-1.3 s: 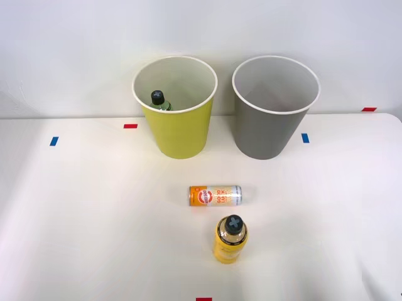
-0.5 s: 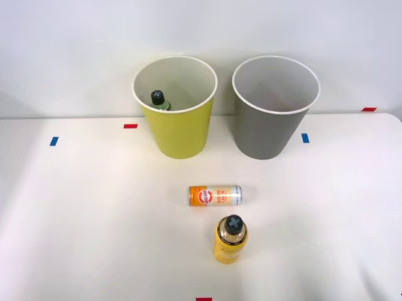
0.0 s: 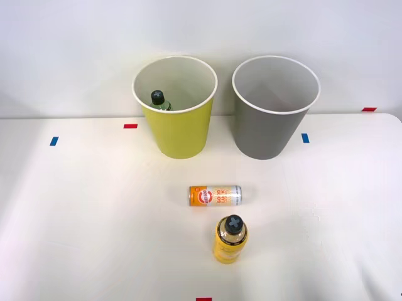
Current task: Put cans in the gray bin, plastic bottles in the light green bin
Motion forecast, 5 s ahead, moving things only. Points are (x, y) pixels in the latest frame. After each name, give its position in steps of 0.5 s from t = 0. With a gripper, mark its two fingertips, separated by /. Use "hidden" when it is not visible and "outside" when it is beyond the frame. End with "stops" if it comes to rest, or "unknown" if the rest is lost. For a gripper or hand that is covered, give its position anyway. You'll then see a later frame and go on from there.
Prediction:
robot's right gripper: outside outside outside outside outside/(360, 292) outside/(329, 275) (271, 300)/(306, 263) (244, 277)/(276, 240) (232, 263)/(261, 226) (219, 246)/(249, 210) (215, 246)/(244, 209)

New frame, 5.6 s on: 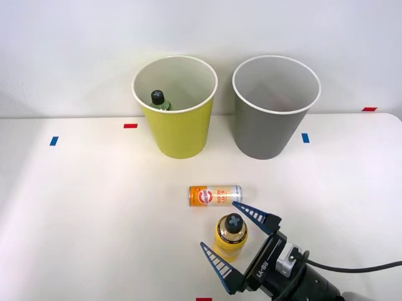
yellow plastic bottle with black cap: (231, 238) (233, 236) (242, 231) (258, 202) (254, 154) (249, 107) (226, 63) (202, 37) (189, 30) (183, 32) (194, 78)
robot's right gripper: (204, 244)/(233, 206) (218, 230)/(227, 218) (227, 223)/(232, 217) (244, 192)/(250, 186) (245, 145)/(252, 141) (237, 90)/(244, 87) (220, 36)/(228, 36) (194, 10)/(201, 11) (178, 7)/(186, 7) (171, 11)/(181, 10) (159, 14)/(191, 10)

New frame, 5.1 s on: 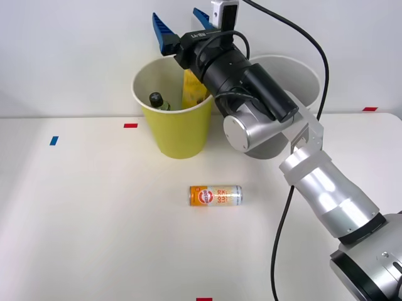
yellow plastic bottle with black cap: (195, 85) (194, 106) (185, 108) (187, 105) stops
robot's right gripper: (156, 15)/(193, 11) (162, 32)/(203, 26) (186, 61)/(228, 49) (236, 113)/(275, 98) (284, 157)/(322, 145) (313, 186)/(353, 179) (324, 200)/(366, 196) (328, 204)/(373, 201) (325, 218)/(367, 216) (314, 232)/(355, 230) (304, 240)/(344, 237)

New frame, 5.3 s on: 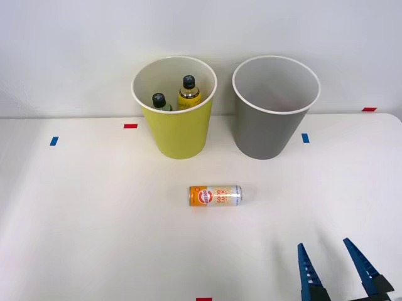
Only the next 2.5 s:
robot's right gripper: (303, 247)/(345, 242) (308, 265)/(358, 257) (317, 279)/(372, 274) stops

